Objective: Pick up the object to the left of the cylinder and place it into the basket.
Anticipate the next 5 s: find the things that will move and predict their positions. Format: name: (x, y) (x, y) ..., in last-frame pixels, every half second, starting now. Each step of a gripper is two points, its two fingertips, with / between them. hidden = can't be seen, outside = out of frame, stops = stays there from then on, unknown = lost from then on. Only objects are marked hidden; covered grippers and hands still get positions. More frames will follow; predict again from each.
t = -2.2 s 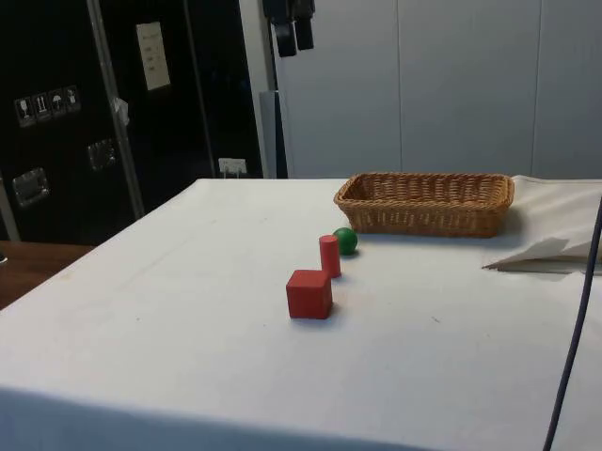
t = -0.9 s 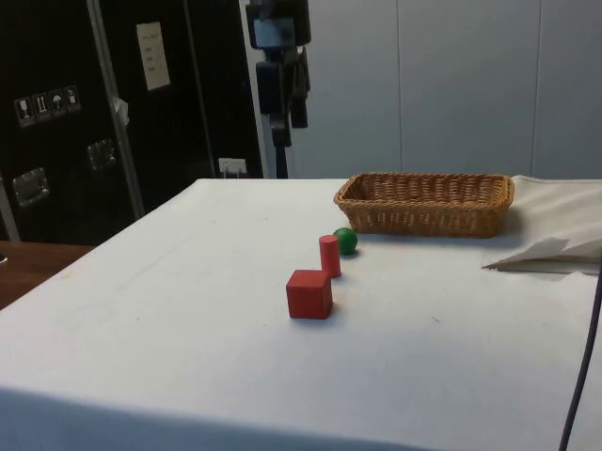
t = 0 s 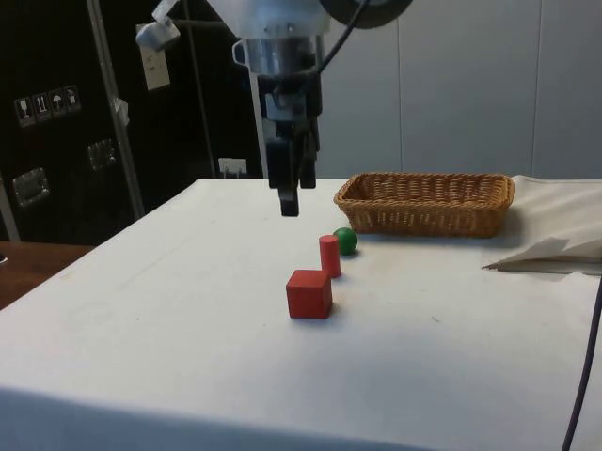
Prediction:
red cube: (309, 294) (309, 294) (309, 294) (309, 294) (311, 293) (312, 284) (312, 275) (313, 257) (318, 239) (325, 223) (335, 208)
black robot gripper: (290, 214)/(308, 187) (291, 250)/(309, 219) (293, 286)/(311, 252) (297, 309)/(316, 272) (304, 314)/(317, 285) (304, 305)/(317, 277) (305, 297)/(318, 268) (306, 279)/(319, 252) (310, 261)/(323, 235) (318, 244)/(331, 220) (328, 228)/(341, 206)

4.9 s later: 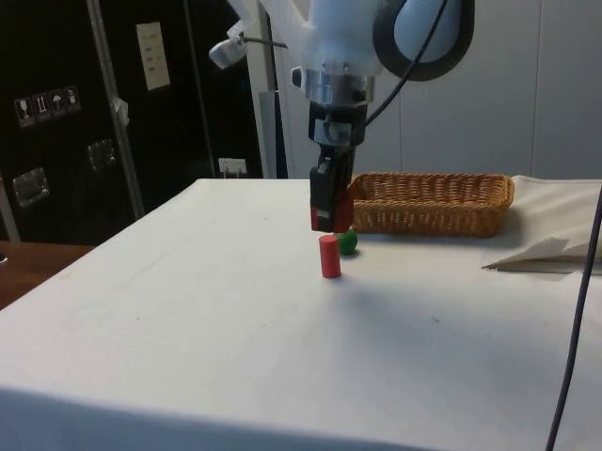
red cube: (332, 210) (348, 200) (361, 191) (371, 182) (383, 176) (393, 168) (401, 165) (403, 168) (405, 170) (407, 172) (412, 192)
black robot gripper: (325, 230)/(338, 208) (341, 218)/(353, 197) (355, 209)/(366, 189) (366, 199)/(376, 181) (379, 193)/(388, 176) (390, 185)/(397, 168) (398, 182)/(404, 166) (400, 184)/(406, 169) (402, 187)/(408, 171) (404, 189)/(410, 173) (406, 196)/(411, 175)

